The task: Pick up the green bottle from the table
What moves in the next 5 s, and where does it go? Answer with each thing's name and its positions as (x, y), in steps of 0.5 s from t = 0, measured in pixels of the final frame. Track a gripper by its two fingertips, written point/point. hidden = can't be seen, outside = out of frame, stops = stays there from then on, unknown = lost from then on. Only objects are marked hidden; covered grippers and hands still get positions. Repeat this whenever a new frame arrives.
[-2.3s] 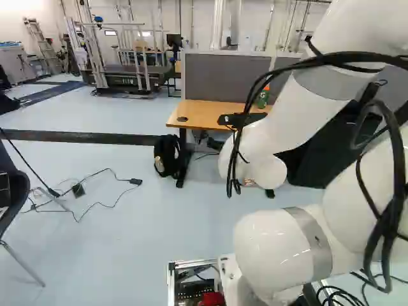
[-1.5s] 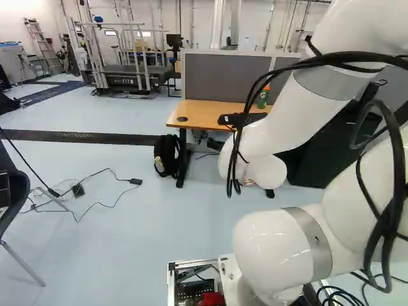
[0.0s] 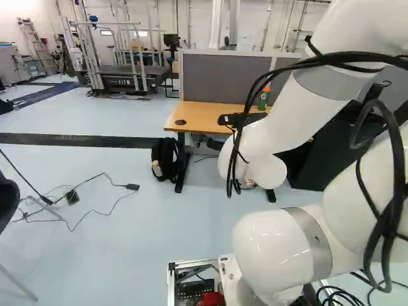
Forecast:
green bottle with orange cap: (264, 98) (246, 99) (229, 100) (214, 102) (208, 105) (208, 109) (207, 113) stops
robot's right gripper: (207, 137)/(235, 136) (207, 137)/(235, 136) (207, 137)/(235, 136) (207, 137)/(235, 136) (207, 137)/(235, 136) (207, 137)/(235, 136) (207, 137)/(235, 136) (206, 134)/(233, 133) (204, 125)/(229, 124) (201, 118)/(225, 117) (198, 112)/(222, 111)

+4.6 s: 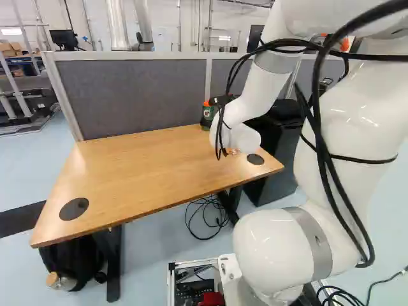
robot's right gripper: (200, 117)/(224, 115) (198, 111)/(221, 110) (197, 111)/(219, 110) (196, 111)/(217, 110) (195, 112)/(215, 111) (195, 113)/(214, 111) (196, 112)/(212, 111) (200, 111)/(208, 110) (200, 107)/(209, 106) (202, 106)/(211, 105) (203, 106)/(213, 105)

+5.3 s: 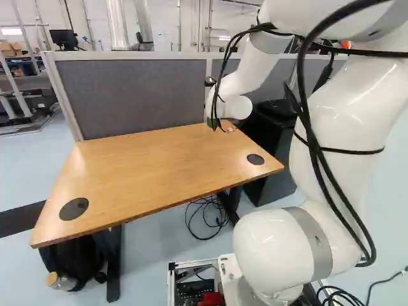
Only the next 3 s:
green bottle with orange cap: (213, 109) (215, 108) (216, 109) (218, 114) (221, 126) (224, 139) (226, 145)
robot's right gripper: (204, 104)/(214, 104) (206, 101)/(217, 100) (207, 102)/(218, 102) (208, 108)/(219, 107) (210, 118)/(222, 118) (213, 129)/(225, 128) (214, 135)/(226, 134)

